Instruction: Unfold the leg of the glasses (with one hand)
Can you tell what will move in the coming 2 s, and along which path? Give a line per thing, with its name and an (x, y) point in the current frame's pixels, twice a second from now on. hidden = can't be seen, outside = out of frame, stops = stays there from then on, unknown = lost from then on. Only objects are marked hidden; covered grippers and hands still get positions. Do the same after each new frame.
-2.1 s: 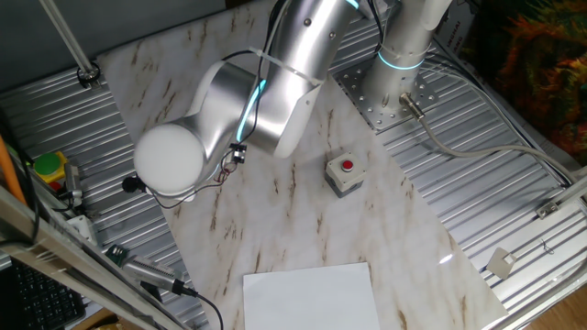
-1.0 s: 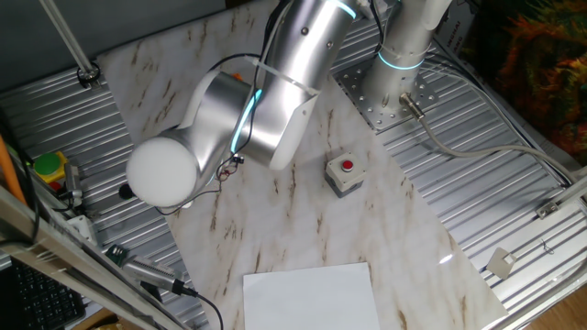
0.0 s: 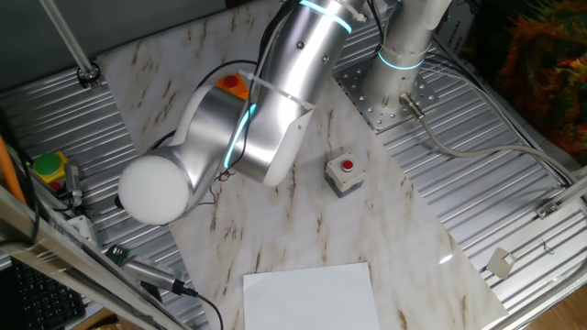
thin-framed glasses: (228, 160) (228, 160) (228, 160) (221, 186) (221, 186)

